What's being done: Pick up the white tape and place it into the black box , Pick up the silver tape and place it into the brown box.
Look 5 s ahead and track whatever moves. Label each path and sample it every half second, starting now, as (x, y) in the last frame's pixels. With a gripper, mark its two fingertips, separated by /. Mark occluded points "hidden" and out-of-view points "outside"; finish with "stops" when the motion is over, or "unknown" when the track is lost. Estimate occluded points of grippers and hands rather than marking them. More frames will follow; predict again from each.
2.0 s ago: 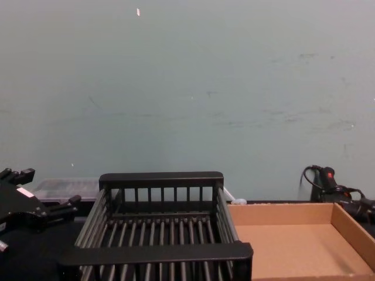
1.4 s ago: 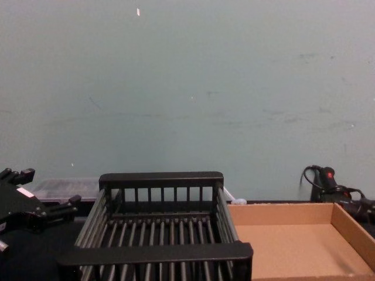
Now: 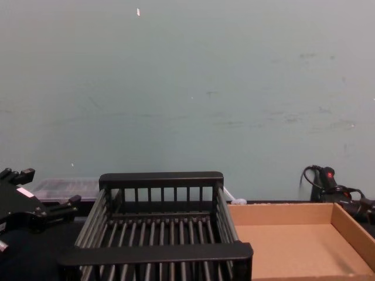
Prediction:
robot's right gripper: (364, 198)/outside (364, 198)/outside outside outside outside outside outside outside outside outside outside

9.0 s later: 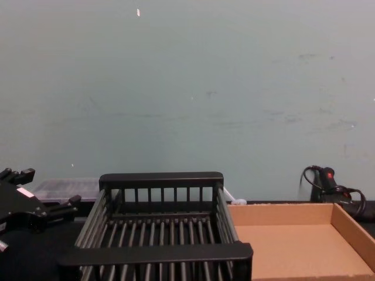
silver tape roll: hidden hidden (374, 265) (359, 253) (345, 241) (333, 236) (326, 242) (319, 249) (315, 252) stops
robot's right gripper: outside outside outside (370, 230)/outside (350, 219)/(357, 219) (338, 214)/(344, 214) (328, 211)/(334, 210) (324, 208)/(329, 208) (318, 208)/(333, 207) (310, 209)/(342, 206) (310, 208)/(345, 205)

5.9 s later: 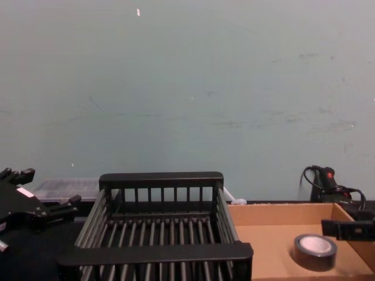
robot's right gripper: (323, 222)/(358, 215) (330, 239)/(364, 229) (317, 266)/(350, 247) outside/(330, 263) outside/(307, 278) outside outside outside outside outside outside

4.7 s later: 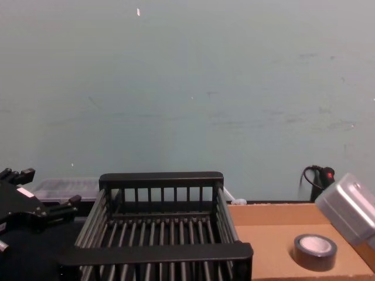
white tape roll: hidden hidden hidden hidden hidden (240, 280) (255, 268) (275, 246) (270, 225) (241, 209) (216, 201)
robot's right gripper: outside outside outside outside outside outside (268, 246)/(272, 242) (288, 218)/(292, 216) (286, 199)/(290, 197) (254, 185)/(258, 184) (225, 171)/(228, 170)

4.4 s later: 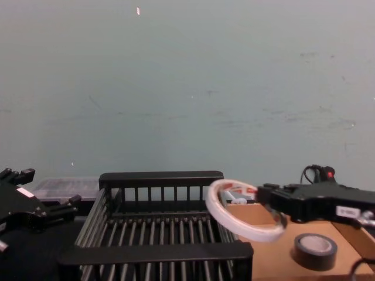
white tape roll: (246, 210) (221, 202) (197, 195) (176, 191) (169, 203) (165, 248) stops
robot's right gripper: (260, 188)/(264, 187) (229, 173)/(233, 172) (206, 164)/(210, 163) (188, 169)/(191, 167) (178, 173)/(182, 171) (175, 173)/(183, 170) (166, 177)/(190, 167) (173, 175)/(207, 164) (191, 166)/(227, 156) (215, 166)/(252, 156) (234, 169)/(274, 158)

